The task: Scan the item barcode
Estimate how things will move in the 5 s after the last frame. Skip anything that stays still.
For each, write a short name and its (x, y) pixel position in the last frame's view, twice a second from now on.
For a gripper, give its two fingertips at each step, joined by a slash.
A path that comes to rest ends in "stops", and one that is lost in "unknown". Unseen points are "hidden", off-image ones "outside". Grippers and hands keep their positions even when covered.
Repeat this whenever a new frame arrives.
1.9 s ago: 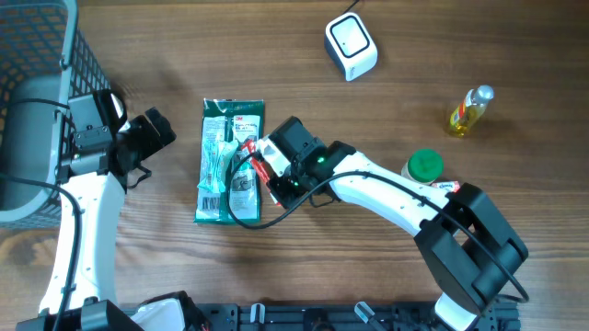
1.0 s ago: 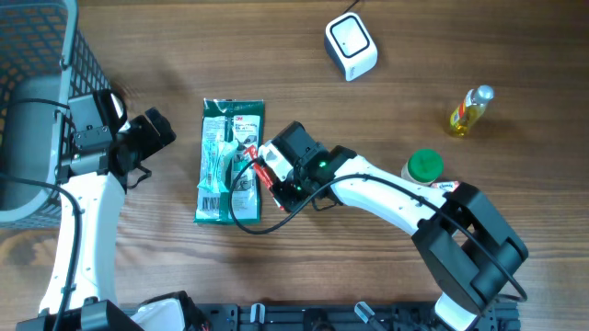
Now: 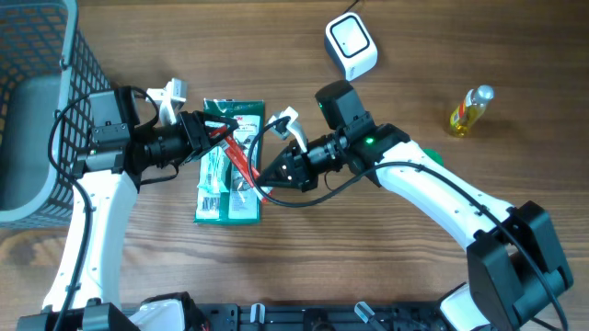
red stick sachet: (242, 164) (236, 160) (237, 159) (237, 157) (237, 157) (237, 157) (236, 153) (233, 147) (231, 143) (227, 143) (223, 142)
robot's left gripper: (228, 131)/(234, 125) (231, 128)/(234, 125) (234, 125)/(234, 125) (236, 125)/(236, 125) (236, 125)/(236, 125) (235, 126)/(237, 125) (234, 129)/(239, 122) (238, 126)/(241, 122) (239, 124)/(239, 124) (224, 119)/(224, 119) (224, 119)/(224, 119)
robot's right gripper: (260, 181)/(260, 181) (255, 175)/(255, 175) (252, 178)/(252, 177) (252, 177)/(252, 177) (252, 177)/(252, 176) (252, 177)/(252, 176) (250, 173)/(250, 173) (247, 168)/(247, 167) (244, 168)/(248, 164) (243, 170)/(246, 164) (239, 176)/(240, 171)

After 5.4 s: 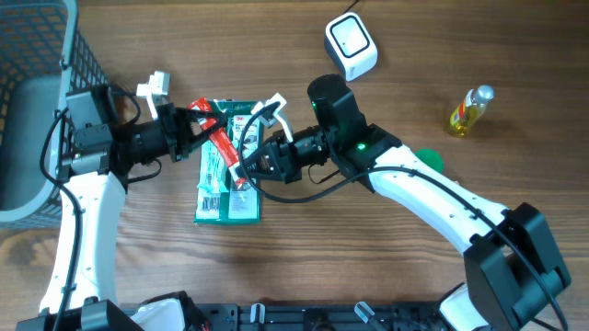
red stick sachet: (220, 142) (249, 145) (283, 142) (288, 140) (290, 138) (291, 137) (303, 98) (331, 24) hidden hidden hidden
robot's left gripper: (224, 119)/(224, 119) (204, 124)/(218, 101) (162, 131)/(192, 108) (129, 157)/(166, 131) stops
robot's right gripper: (239, 172)/(239, 172) (251, 176)/(252, 175) (291, 169)/(291, 168) (296, 166)/(296, 165) (296, 166)/(296, 165) (295, 165)/(296, 165) (302, 153)/(303, 153) (362, 47)/(362, 47) (368, 58)/(368, 57) (382, 59)/(383, 58) (382, 74)/(382, 73)

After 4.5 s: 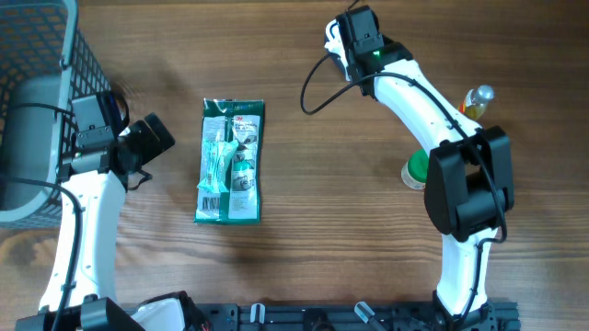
robot's left gripper: (125, 158)/(163, 132) (125, 158)/(163, 132) (125, 158)/(163, 132) (125, 158)/(163, 132) (125, 158)/(163, 132) (125, 158)/(163, 132) (125, 158)/(163, 132) (125, 158)/(163, 132) (114, 142)/(153, 115) (159, 154)/(190, 133) (203, 170)/(216, 165)
robot's right gripper: (382, 59)/(383, 58) (382, 74)/(382, 73) (383, 77)/(383, 76) (429, 107)/(430, 106) (447, 157)/(449, 157) (420, 151)/(438, 148) (364, 130)/(379, 128) (274, 146)/(314, 150) (272, 161)/(306, 164) (272, 157)/(300, 159) (273, 155)/(300, 158)

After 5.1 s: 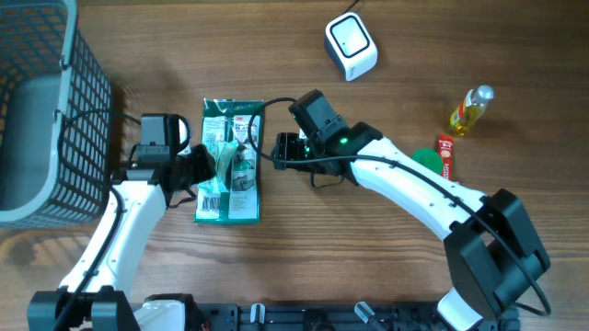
small mint-green packet: (217, 166) (219, 167) (233, 166) (255, 170) (269, 172) (285, 173) (298, 170) stops
robot's left gripper: (200, 168)/(212, 163) (204, 169)/(215, 164) (222, 166)/(222, 166) (255, 169)/(255, 169) (264, 169)/(264, 169) (252, 168)/(259, 166) (265, 172)/(266, 172) (283, 180)/(283, 180) (291, 167)/(291, 167) (290, 176)/(290, 176) (291, 175)/(291, 175)
robot's right gripper: (273, 155)/(300, 158) (273, 155)/(300, 158) (272, 155)/(295, 158) (272, 155)/(295, 159) (282, 158)/(283, 159) (303, 160)/(304, 160) (313, 143)/(323, 144) (304, 165)/(304, 165) (302, 168)/(302, 168) stops

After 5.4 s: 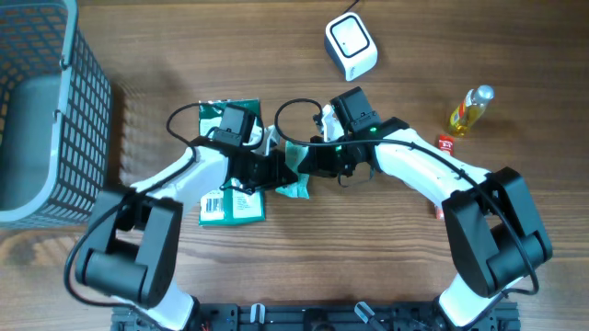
small mint-green packet: (296, 170) (302, 169) (303, 169) (306, 175) (306, 176) (306, 177) (307, 179) (312, 180) (310, 176) (304, 175) (302, 176)
robot's left gripper: (295, 180)/(295, 180) (296, 180)/(296, 180) (292, 179)/(293, 179) (267, 148)/(267, 148) (289, 164)/(289, 164) (297, 180)/(297, 180) (283, 162)/(283, 162) (301, 183)/(301, 183) (304, 184)/(304, 184) (287, 165)/(287, 165) (278, 168)/(278, 168)
robot's right gripper: (300, 169)/(300, 169) (309, 180)/(309, 180) (311, 181)/(311, 181) (314, 184)/(314, 184) (303, 142)/(303, 142) (317, 166)/(317, 166) (322, 168)/(322, 168) (321, 161)/(322, 161) (319, 159)/(319, 159) (328, 164)/(328, 165) (321, 181)/(322, 181)

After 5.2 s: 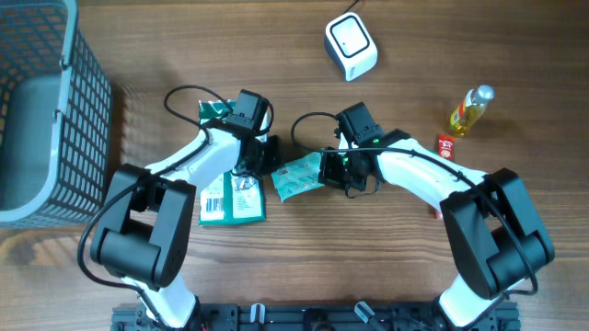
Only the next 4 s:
robot's left gripper: (277, 165)/(277, 165) (256, 157)/(256, 157) (271, 165)/(271, 165) (271, 170)/(271, 170) (281, 169)/(281, 169) stops
robot's right gripper: (321, 181)/(321, 181) (312, 178)/(322, 182) (310, 174)/(333, 179) (324, 171)/(357, 176) (324, 169)/(357, 173) (323, 168)/(357, 173) (310, 173)/(329, 180) (311, 173)/(316, 176) (312, 173)/(315, 174)

